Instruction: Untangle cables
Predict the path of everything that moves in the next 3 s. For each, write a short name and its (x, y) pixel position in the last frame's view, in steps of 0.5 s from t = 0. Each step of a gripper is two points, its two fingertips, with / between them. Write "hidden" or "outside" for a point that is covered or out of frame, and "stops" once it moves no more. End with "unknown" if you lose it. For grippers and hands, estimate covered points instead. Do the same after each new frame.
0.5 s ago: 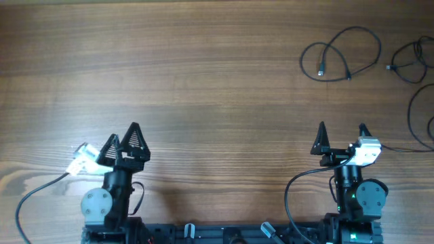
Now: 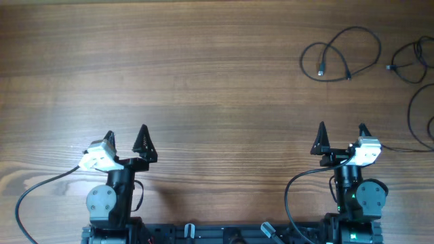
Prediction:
robot's left gripper: (112, 131)/(143, 125) (117, 130)/(151, 129) stops

